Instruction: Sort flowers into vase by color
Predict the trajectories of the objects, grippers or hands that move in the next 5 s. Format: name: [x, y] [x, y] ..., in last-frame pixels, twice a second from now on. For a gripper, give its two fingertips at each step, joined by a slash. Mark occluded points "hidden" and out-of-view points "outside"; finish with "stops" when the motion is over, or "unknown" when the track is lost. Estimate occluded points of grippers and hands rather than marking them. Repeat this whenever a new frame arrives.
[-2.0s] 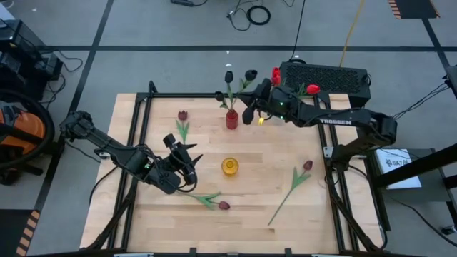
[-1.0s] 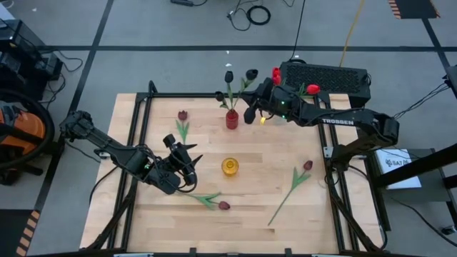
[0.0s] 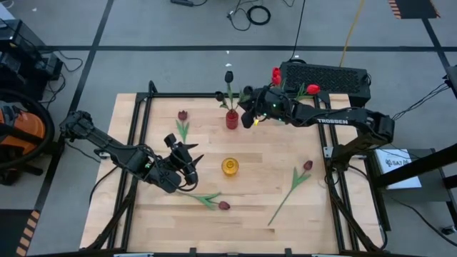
maroon tulip: [184, 140] [184, 140] [184, 140] [184, 140] [184, 140] [184, 140] [183, 139] [183, 138] [183, 136] [184, 121] [210, 158]
robot's left gripper: [198, 144]/[204, 154] [197, 142]/[202, 152] [193, 132]/[201, 139] [186, 137]/[194, 141] [179, 144]/[187, 149] [183, 145]/[189, 148] [180, 143]/[186, 144] [182, 143]/[183, 143] [181, 141]/[181, 141] [182, 129]/[182, 129] [201, 167]/[201, 167]
robot's right gripper: [238, 102]/[239, 100] [251, 115]/[258, 107] [272, 147]/[275, 137] [273, 156]/[275, 146] [273, 156]/[275, 146] [273, 156]/[275, 146] [272, 157]/[273, 148] [270, 154]/[272, 144] [270, 154]/[272, 144] [256, 154]/[258, 144] [238, 163]/[238, 151]

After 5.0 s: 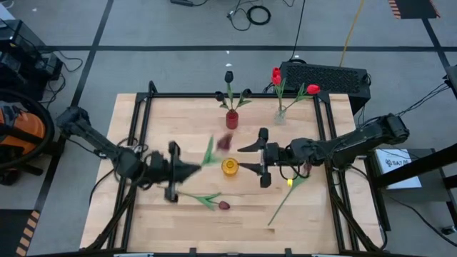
maroon tulip: [210, 158] [224, 163] [232, 164] [235, 163] [237, 162] [242, 163] [243, 160] [243, 154] [243, 150] stops
robot's left gripper: [201, 167]/[201, 167] [217, 176]/[217, 176] [221, 173]/[221, 173] [226, 171]/[226, 172] [227, 171]/[227, 173] [218, 167]/[220, 180] [207, 168]/[209, 181] stops
robot's right gripper: [238, 163]/[238, 151] [241, 176]/[238, 163] [229, 175]/[227, 162] [226, 173]/[225, 160] [225, 168]/[225, 167] [239, 165]/[239, 164] [237, 168]/[237, 167] [233, 155]/[233, 154] [237, 152]/[237, 152] stops

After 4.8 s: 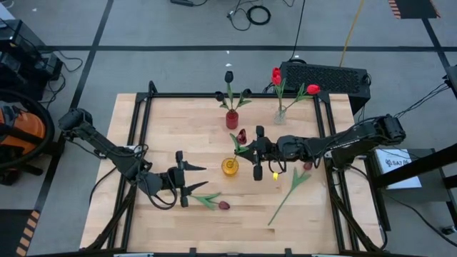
maroon tulip: [198, 198] [198, 198] [198, 198] [198, 198] [198, 198] [198, 198] [198, 197] [199, 196] [213, 205] [207, 193] [203, 183]
robot's left gripper: [207, 169]/[208, 182] [207, 169]/[208, 182] [207, 174]/[207, 187] [208, 173]/[208, 186] [206, 182]/[205, 194] [193, 196]/[192, 207] [197, 194]/[196, 204] [197, 197]/[197, 198] [209, 205]/[209, 205] [200, 194]/[200, 194] [207, 184]/[207, 185]
robot's right gripper: [234, 152]/[234, 151] [236, 154]/[237, 149] [246, 161]/[247, 151] [254, 167]/[254, 154] [271, 171]/[269, 158] [272, 175]/[269, 161] [271, 176]/[269, 161] [271, 176]/[269, 161] [270, 176]/[267, 162] [258, 184]/[253, 168] [228, 183]/[226, 167]

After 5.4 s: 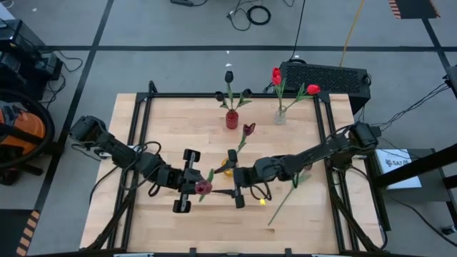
maroon tulip: [205, 186] [206, 193] [211, 186] [212, 173] [210, 167] [208, 167] [206, 166] [205, 165] [206, 162] [199, 160] [203, 155]
robot's left gripper: [208, 187]/[208, 188] [209, 192]/[209, 192] [214, 191]/[213, 192] [221, 171]/[221, 179] [222, 166]/[223, 174] [224, 166]/[224, 173] [225, 169]/[225, 176] [226, 169]/[226, 171] [226, 163]/[226, 164] [218, 163]/[218, 164] [219, 157]/[220, 157]
robot's right gripper: [212, 190]/[210, 174] [208, 189]/[207, 178] [209, 184]/[209, 183] [223, 178]/[223, 177] [227, 173]/[227, 173] [229, 172]/[229, 172] [230, 173]/[230, 173] [230, 173]/[230, 173] [232, 173]/[232, 172] [248, 170]/[249, 163] [256, 171]/[256, 162]

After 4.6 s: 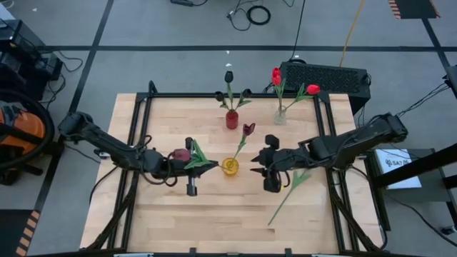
maroon tulip: [199, 160] [204, 154] [204, 152] [205, 151] [208, 151] [206, 151] [204, 152] [209, 151] [211, 151] stops
robot's left gripper: [218, 163]/[218, 163] [220, 158]/[220, 158] [222, 154]/[223, 154] [221, 156]/[221, 156] [221, 155]/[221, 155] [220, 155]/[220, 155] [217, 155]/[217, 156] [220, 155]/[220, 155] [224, 154]/[224, 155] [226, 156]/[226, 157] [225, 156]/[226, 161]

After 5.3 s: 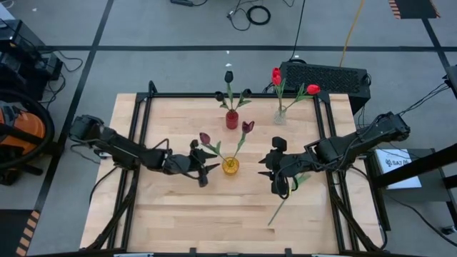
maroon tulip: [292, 190] [292, 190] [292, 190] [292, 190] [291, 190] [288, 189] [287, 191] [283, 193] [269, 193] [262, 191] [262, 190]
robot's left gripper: [218, 157]/[220, 165] [201, 167]/[202, 175] [198, 185]/[196, 194] [200, 186]/[198, 194] [201, 185]/[199, 193] [201, 184]/[199, 193] [201, 183]/[199, 192] [203, 184]/[200, 194] [212, 188]/[209, 200] [231, 197]/[229, 214] [237, 188]/[237, 206]
robot's right gripper: [259, 172]/[259, 163] [268, 174]/[269, 166] [294, 195]/[294, 187] [293, 197]/[292, 190] [292, 194]/[291, 189] [290, 193]/[288, 188] [289, 192]/[287, 188] [285, 194]/[284, 193] [265, 195]/[265, 195] [259, 191]/[259, 191] [259, 190]/[259, 190]

